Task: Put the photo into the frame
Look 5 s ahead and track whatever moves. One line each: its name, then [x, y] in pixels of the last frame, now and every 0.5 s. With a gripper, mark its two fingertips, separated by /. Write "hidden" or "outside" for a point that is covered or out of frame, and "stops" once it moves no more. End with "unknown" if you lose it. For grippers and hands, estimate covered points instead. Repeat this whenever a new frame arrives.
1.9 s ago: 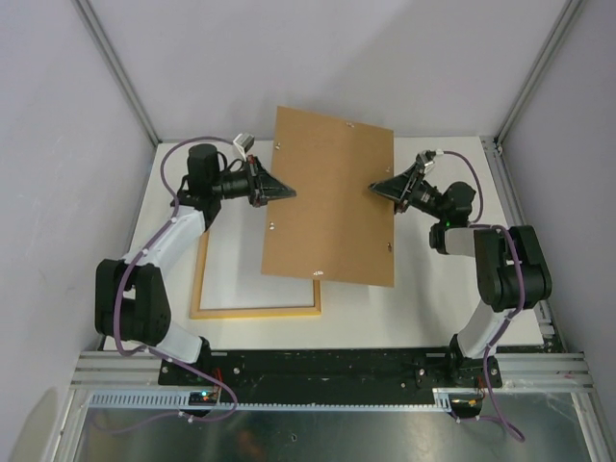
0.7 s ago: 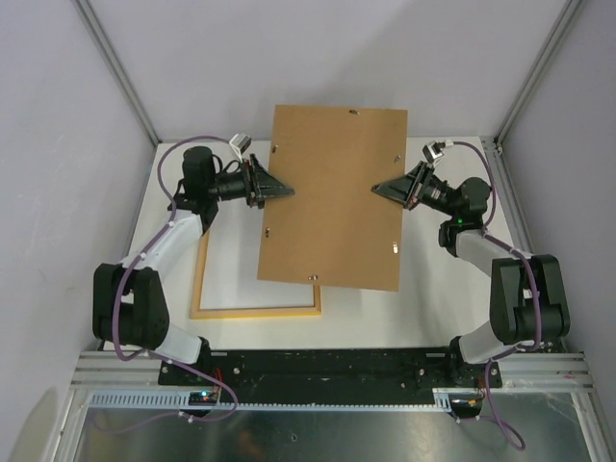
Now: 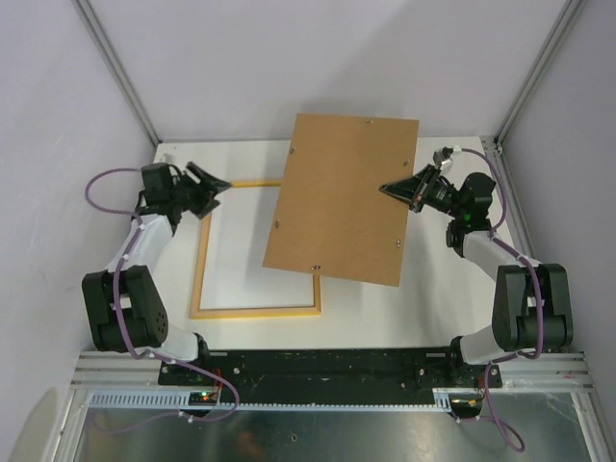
brown backing board: [343, 198] [344, 207] [337, 218] [331, 228] [324, 239] [321, 243] [318, 247] [315, 247] [316, 248] [319, 250] [320, 253]
wooden picture frame: [259, 247] [259, 247] [278, 248] [298, 249] [316, 250] [318, 253] stops
white photo sheet: [259, 247] [259, 247] [278, 248] [298, 249] [316, 250] [318, 252] [318, 255] [317, 254] [317, 254] [319, 253] hidden
robot's left gripper: [220, 201]/[230, 185] [179, 232]/[179, 232] [191, 240]/[191, 240] [225, 241]/[225, 241] [252, 245]/[252, 245] [255, 243]/[255, 243] stops
robot's right gripper: [381, 187]/[381, 187] [379, 194]/[379, 194] [375, 199]/[375, 199] [366, 206]/[366, 206] [354, 221]/[354, 221] [348, 228]/[348, 228] [346, 232]/[346, 232] [342, 231]/[342, 231] [344, 232]/[347, 236] [353, 227]/[363, 233] [376, 223]/[391, 228]

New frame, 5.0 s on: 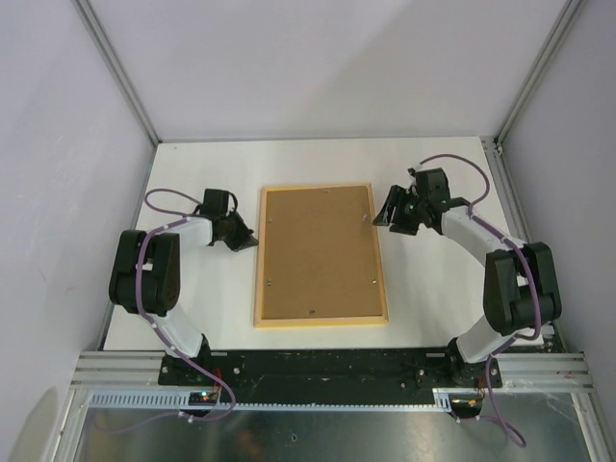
robot's left gripper: [257, 242]/[257, 242] [257, 242]/[257, 242] [257, 242]/[257, 242] [257, 242]/[257, 242] [257, 243]/[257, 243] [257, 243]/[257, 243] [257, 243]/[257, 243] [256, 242]/[256, 242] [256, 242]/[256, 242] [254, 240]/[254, 240] [242, 239]/[250, 235]
robot's right gripper: [374, 223]/[389, 228] [374, 245]/[390, 247] [383, 260]/[393, 261] [379, 270]/[390, 271] [379, 274]/[389, 274] [369, 279]/[387, 279] [370, 283]/[387, 282] [376, 280]/[380, 280] [376, 279]/[380, 279] [375, 278]/[379, 278] [371, 278]/[383, 278]

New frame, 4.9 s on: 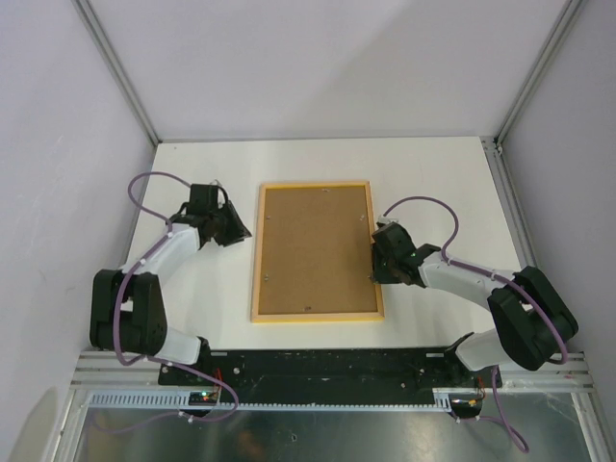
robot's left gripper: [244, 238]/[250, 235] [241, 256]/[265, 248] [251, 267]/[274, 263] [250, 281]/[268, 277] [257, 277]/[262, 275] [258, 275]/[261, 274] [258, 275]/[261, 274] [255, 274]/[262, 272] [249, 275]/[262, 271] [243, 265]/[260, 259] [247, 223]/[267, 216]
robot's right gripper: [372, 278]/[381, 278] [367, 273]/[388, 273] [368, 270]/[391, 271] [367, 274]/[389, 274] [367, 275]/[387, 275] [370, 274]/[387, 274] [370, 274]/[386, 274] [371, 275]/[386, 275] [370, 275]/[385, 275] [369, 273]/[384, 273] [373, 253]/[395, 257]

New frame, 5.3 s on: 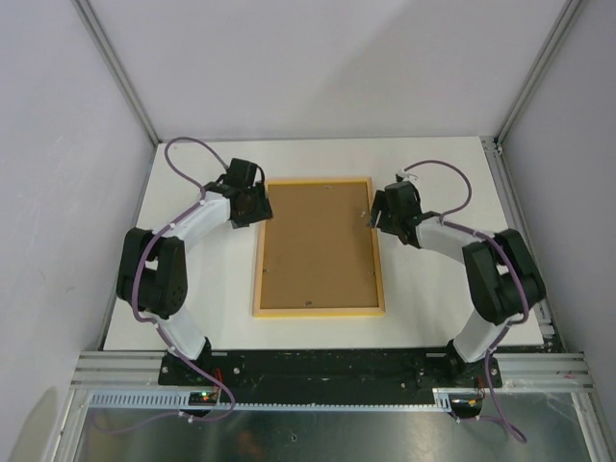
robot's left gripper: [249, 224]/[269, 218] [247, 230]/[267, 224] [248, 230]/[268, 225] [249, 230]/[269, 225] [248, 230]/[268, 225] [248, 233]/[268, 228] [247, 233]/[269, 229] [250, 219]/[272, 218] [254, 216]/[272, 215] [260, 216]/[268, 215] [260, 216]/[266, 215]
robot's right gripper: [371, 220]/[393, 226] [362, 213]/[383, 218] [358, 209]/[375, 213] [361, 211]/[375, 213] [364, 218]/[375, 219] [372, 224]/[377, 225] stops

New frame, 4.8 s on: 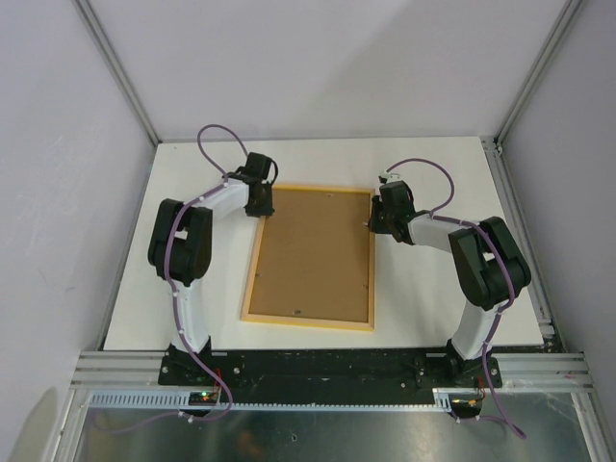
brown backing board: [314, 255] [313, 255] [311, 255] [309, 256] [309, 256] [309, 255] [314, 256] [324, 261] [329, 265] stops
wooden picture frame: [314, 255] [313, 255] [311, 255] [309, 256] [309, 256] [309, 255] [314, 256] [324, 261] [329, 265] stops
robot's left gripper: [260, 215]/[267, 215] [260, 215]/[266, 215] [258, 215]/[263, 215] [257, 215]/[263, 215] [257, 215]/[263, 216] [258, 215]/[263, 215] [263, 210]/[267, 211] [292, 212]/[295, 213] [274, 207]/[288, 206] [244, 252]/[259, 239] [243, 303]/[258, 285]
robot's right gripper: [370, 225]/[374, 225] [371, 225]/[374, 225] [369, 226]/[373, 226] [368, 226]/[372, 226] [364, 234]/[380, 235] [363, 242]/[379, 242] [368, 240]/[384, 240] [371, 231]/[389, 231] stops

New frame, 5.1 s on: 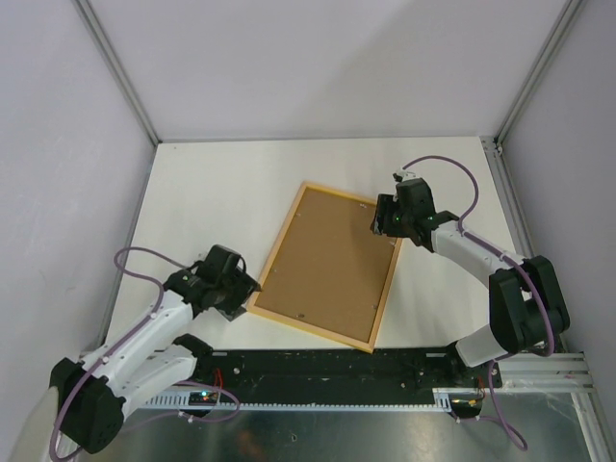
brown backing board: [329, 265] [329, 265] [329, 265] [327, 252] [323, 253] [319, 269] stops
wooden picture frame: [329, 265] [329, 265] [329, 265] [327, 252] [323, 253] [319, 269] stops
robot's left gripper: [245, 308]/[259, 289] [250, 315]/[259, 301] [255, 311]/[258, 306] [233, 265]/[233, 265] [242, 231]/[242, 231] [242, 227]/[242, 227] stops
robot's right gripper: [373, 227]/[390, 228] [373, 227]/[389, 228] [373, 227]/[389, 228] [372, 227]/[389, 228] [379, 226]/[397, 228] [384, 254]/[406, 257] [385, 268]/[404, 270] [385, 266]/[400, 267] [389, 264]/[398, 265] stops

